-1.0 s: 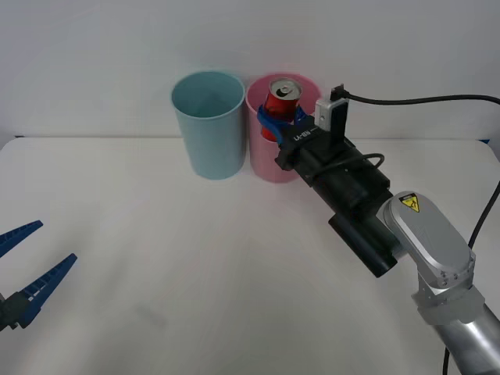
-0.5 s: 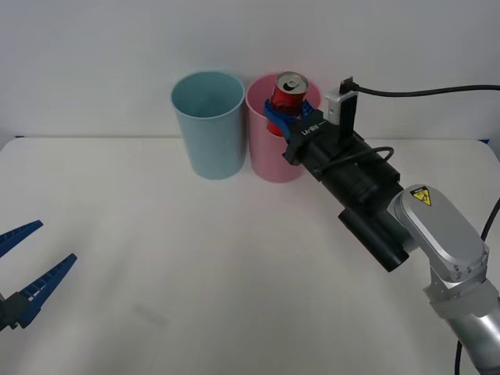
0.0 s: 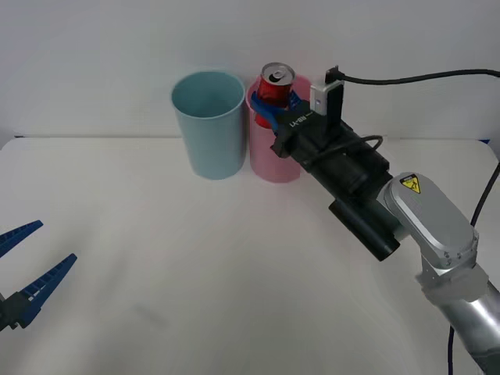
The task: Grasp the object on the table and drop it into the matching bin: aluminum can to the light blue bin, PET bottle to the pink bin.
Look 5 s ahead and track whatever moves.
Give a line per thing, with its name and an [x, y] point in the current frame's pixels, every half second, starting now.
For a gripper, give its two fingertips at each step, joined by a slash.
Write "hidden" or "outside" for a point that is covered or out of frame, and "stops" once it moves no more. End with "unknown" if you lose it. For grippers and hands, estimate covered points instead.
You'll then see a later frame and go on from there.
red aluminum can: [273, 95] [240, 79] [211, 67] [195, 57] [194, 58] [207, 109] hidden hidden hidden hidden hidden
right gripper: [254, 93]/[290, 90] [222, 77]/[255, 71] [194, 67]/[225, 57] [178, 59]/[208, 48] [175, 54]/[207, 41] [169, 57]/[221, 40] [165, 61]/[226, 36] [181, 69]/[243, 46] [223, 105]/[276, 73] [282, 154]/[328, 115] [348, 208]/[390, 163]

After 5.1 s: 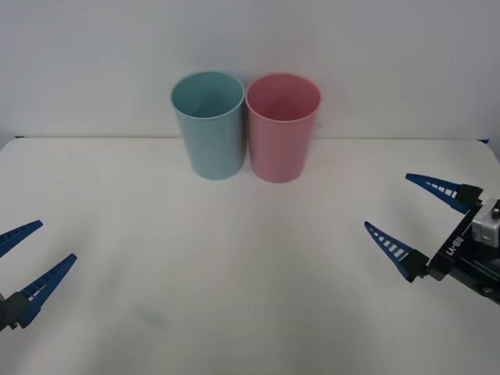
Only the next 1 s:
right gripper: [366, 223]/[406, 176] [409, 267]/[445, 217] [430, 293]/[465, 241]

